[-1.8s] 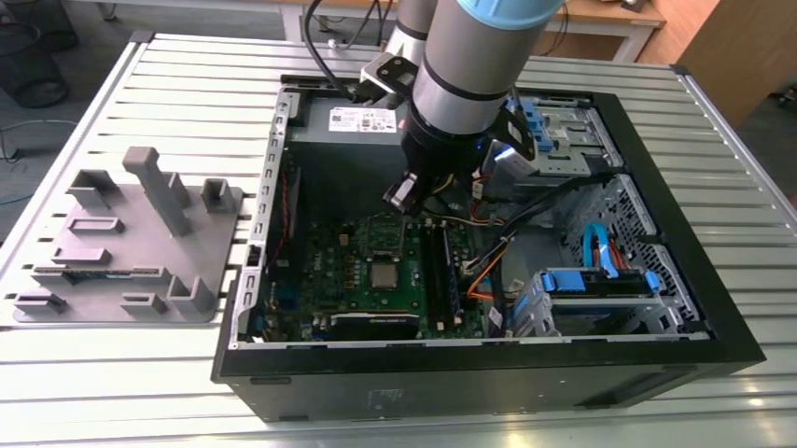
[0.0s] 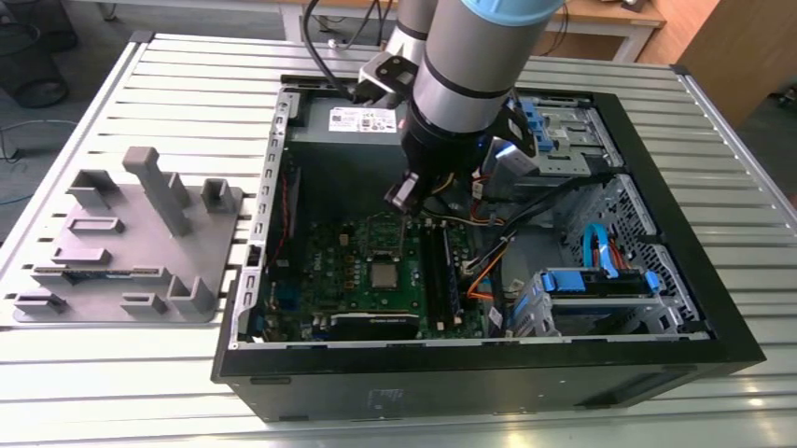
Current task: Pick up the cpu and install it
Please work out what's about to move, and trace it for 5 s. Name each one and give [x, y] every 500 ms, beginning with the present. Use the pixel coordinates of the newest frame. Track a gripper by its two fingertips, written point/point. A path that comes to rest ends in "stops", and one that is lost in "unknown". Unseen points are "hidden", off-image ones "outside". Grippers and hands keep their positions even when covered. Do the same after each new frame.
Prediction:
metal CPU socket load plate: [384, 236] [384, 237] [384, 237] [384, 237] [384, 238] [384, 239] [384, 241] [384, 244] [384, 252] [384, 260] [384, 268]
gripper: [417, 224]/[417, 224] [417, 225]/[417, 225] [417, 225]/[417, 225] [417, 225]/[417, 225] [417, 226]/[417, 227] [417, 229]/[417, 229] [418, 232]/[418, 232] [419, 235]/[418, 236] [419, 239]/[419, 239] stops

